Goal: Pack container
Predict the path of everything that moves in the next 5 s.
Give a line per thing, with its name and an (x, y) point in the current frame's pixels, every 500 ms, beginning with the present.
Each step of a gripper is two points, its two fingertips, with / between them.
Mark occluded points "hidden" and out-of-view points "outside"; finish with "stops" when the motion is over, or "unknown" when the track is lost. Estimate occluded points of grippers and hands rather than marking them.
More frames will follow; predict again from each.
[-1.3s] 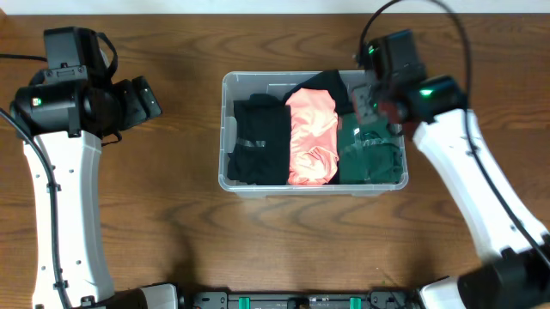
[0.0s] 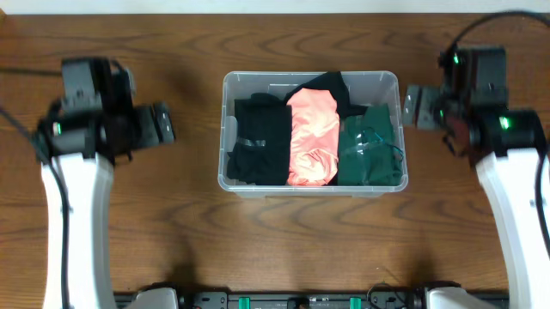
robot's left gripper: (123, 135)/(169, 125) (120, 197)/(171, 188) (119, 207)/(171, 198) (120, 207)/(171, 198) (120, 207)/(171, 198) (120, 207)/(171, 198) (120, 208)/(171, 199) (140, 177)/(188, 176) (152, 174)/(196, 173) stops
robot's right gripper: (410, 102)/(460, 107) (417, 183)/(470, 189) (416, 214)/(468, 220) (414, 196)/(467, 196) (393, 173)/(442, 169) stops

